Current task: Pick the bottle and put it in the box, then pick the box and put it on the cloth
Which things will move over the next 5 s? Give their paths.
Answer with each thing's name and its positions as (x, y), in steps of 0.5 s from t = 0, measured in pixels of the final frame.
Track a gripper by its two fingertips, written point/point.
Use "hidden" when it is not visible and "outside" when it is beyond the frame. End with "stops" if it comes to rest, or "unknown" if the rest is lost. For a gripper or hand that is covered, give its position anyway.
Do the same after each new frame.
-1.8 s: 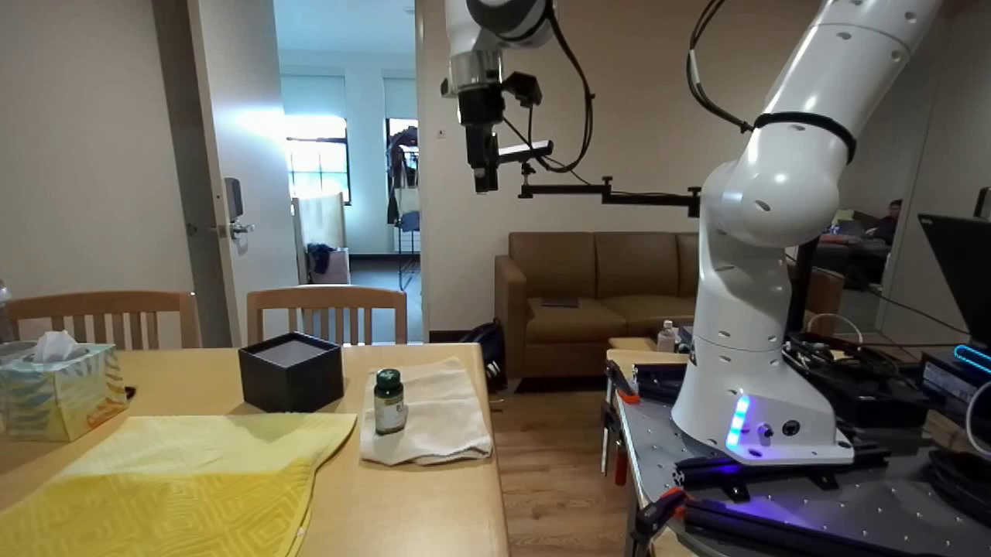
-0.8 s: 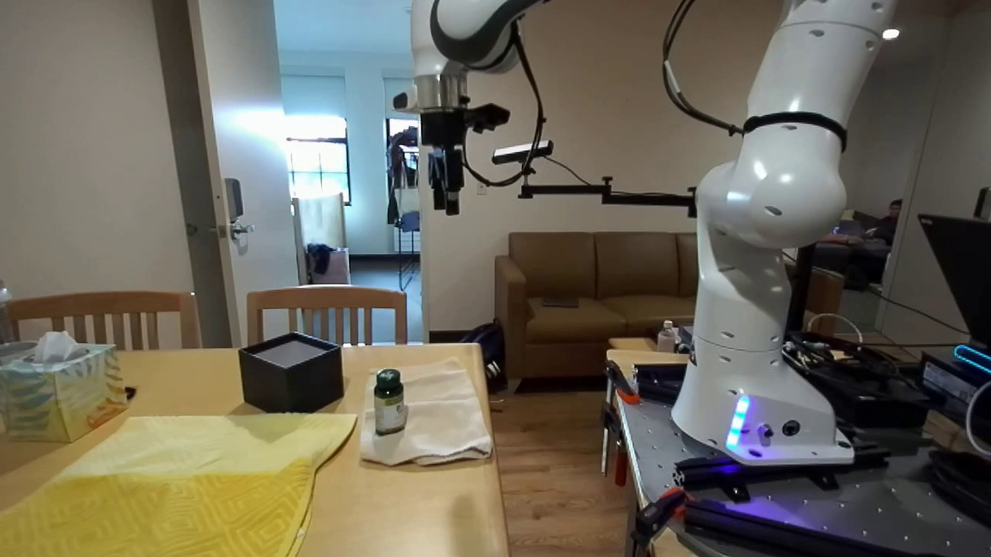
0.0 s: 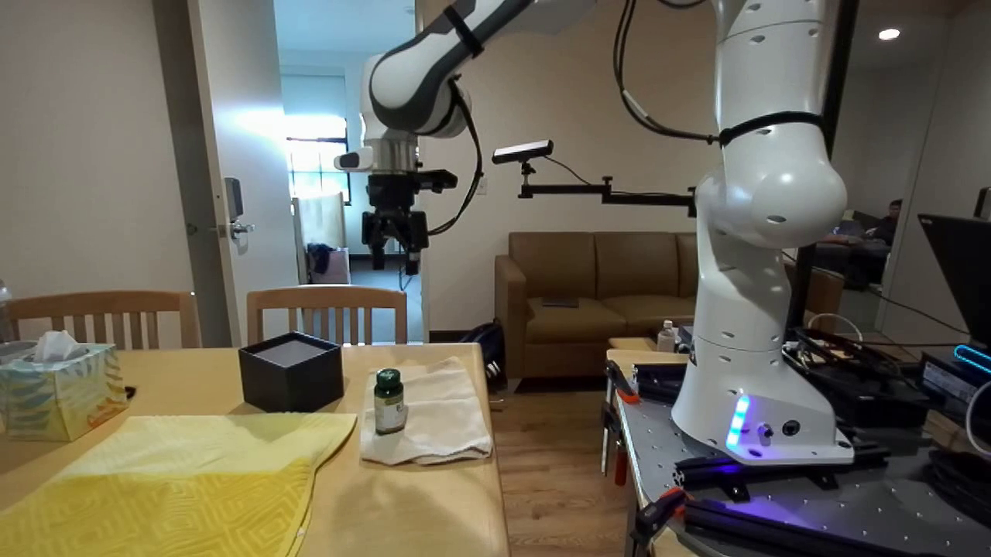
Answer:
gripper: (381, 270)/(411, 275) (386, 283)/(419, 280) (386, 276)/(420, 273) (368, 326)/(404, 325) (382, 378)/(416, 374) (375, 378)/(407, 377) (379, 370)/(411, 368) (388, 370)/(411, 370) (386, 361)/(406, 363) (393, 328)/(406, 330) (403, 343)/(404, 350)

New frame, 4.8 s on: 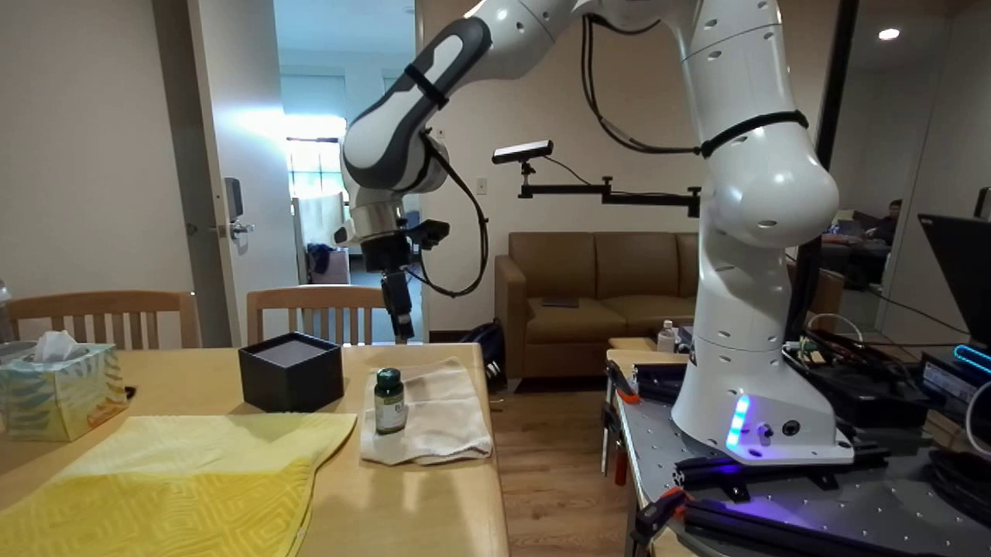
green pill bottle: (390, 402) (390, 402) (390, 402) (388, 398) (376, 377) (365, 356) (351, 323) (332, 290) (313, 296) (306, 314) (307, 330)
gripper: (402, 334)/(408, 338) (401, 357)/(397, 367) (399, 372)/(395, 384) (395, 380)/(392, 391) (393, 381)/(392, 389) (375, 350)/(375, 358) (360, 298)/(362, 305) (341, 265)/(344, 273) (318, 266)/(322, 273) (311, 302)/(316, 306) (309, 311)/(313, 315)

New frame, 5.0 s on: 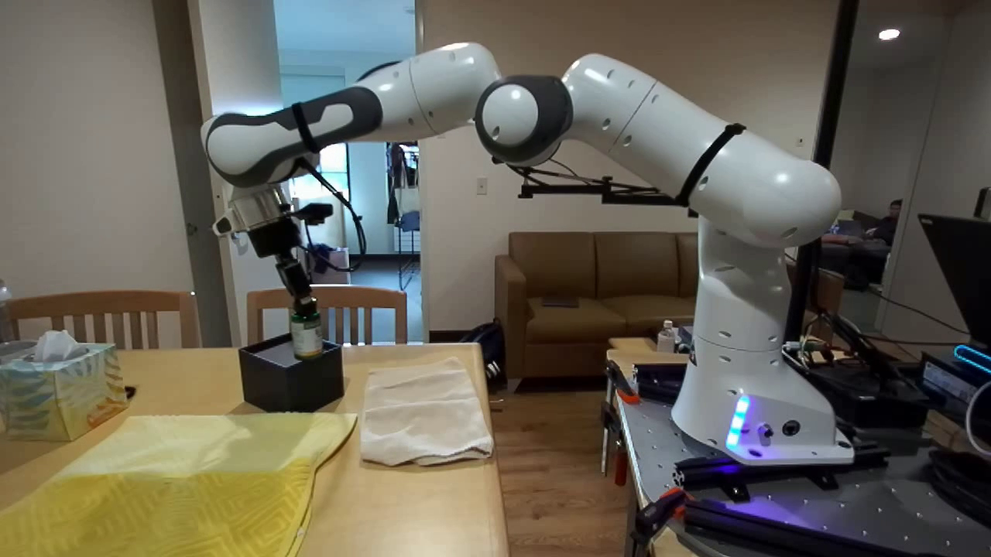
green pill bottle: (307, 330) (301, 331) (303, 336) (303, 336) (313, 346) (325, 375) (326, 378) stops
black open box: (291, 373) (291, 373) (296, 373) (298, 373) (327, 376) stops
gripper: (309, 311)/(313, 315) (303, 313)/(306, 317) (306, 318)/(310, 323) (304, 318)/(308, 322) (314, 328)/(319, 329) (327, 358)/(332, 359) (324, 368)/(331, 370) (318, 360)/(327, 364) (301, 327)/(310, 330) (308, 289)/(318, 286) (307, 323)/(318, 324)

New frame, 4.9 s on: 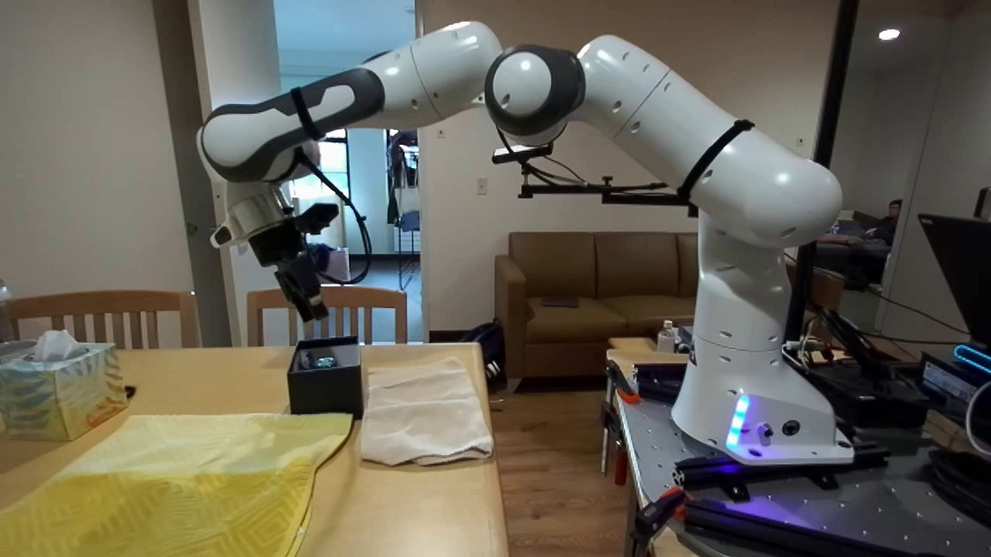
gripper: (313, 319)/(323, 317) (295, 335)/(304, 344) (292, 333)/(300, 344) (301, 330)/(300, 346) (326, 339)/(322, 356) (349, 329)/(344, 346) (339, 354)/(340, 371) (337, 367)/(337, 383) (354, 367)/(351, 383) (354, 375)/(353, 384) (352, 379)/(352, 381)

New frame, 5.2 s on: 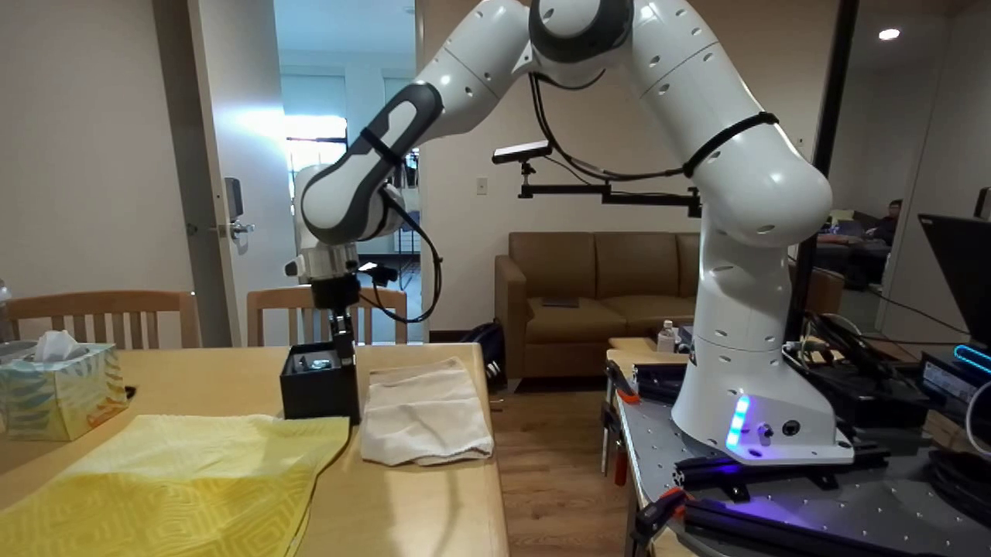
green pill bottle: (322, 387) (309, 366) (297, 345) (288, 324) (294, 302) (305, 290) (334, 317) (363, 345) (393, 371) (406, 384) (382, 388)
black open box: (320, 382) (307, 361) (294, 339) (285, 318) (291, 297) (302, 286) (332, 313) (362, 340) (393, 367) (406, 378) (382, 382)
white cloth: (424, 415) (424, 415) (424, 415) (424, 415) (424, 415) (424, 415) (424, 415) (424, 415) (424, 415) (425, 416) (403, 416)
gripper: (350, 376)/(350, 376) (339, 358)/(339, 359) (321, 332)/(321, 333) (309, 301)/(310, 302) (313, 275)/(314, 276) (328, 266)/(328, 266) (356, 279)/(356, 279) (384, 314)/(384, 314) (413, 343)/(413, 344) (433, 355)/(433, 356) (405, 369)/(405, 369)

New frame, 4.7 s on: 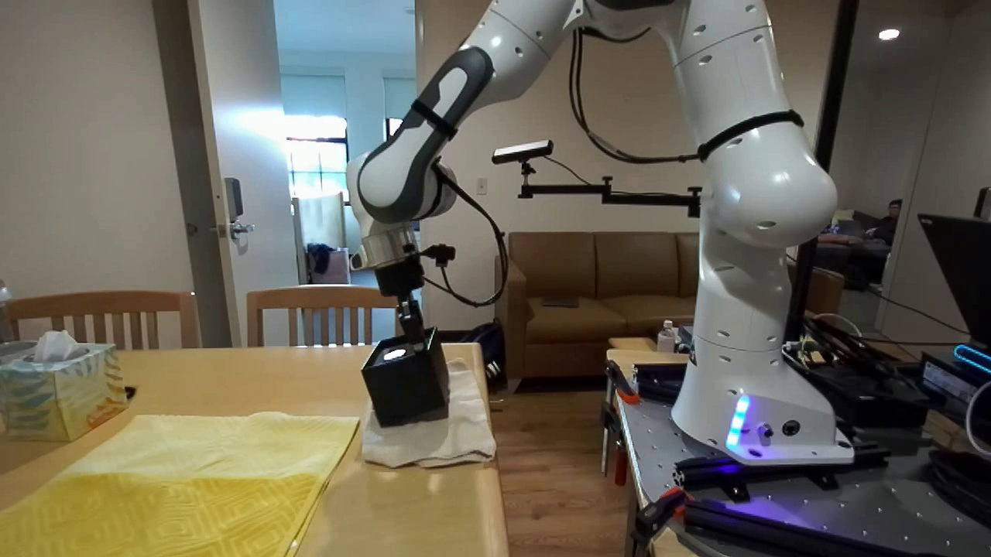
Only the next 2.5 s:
green pill bottle: (406, 385) (369, 391) stops
black open box: (406, 379) (369, 384) stops
white cloth: (426, 416) (390, 417) stops
gripper: (426, 361)/(426, 362) (395, 370)/(396, 371) (391, 377)/(397, 380) (381, 374)/(398, 381) (375, 342)/(395, 350) (385, 303)/(408, 304)

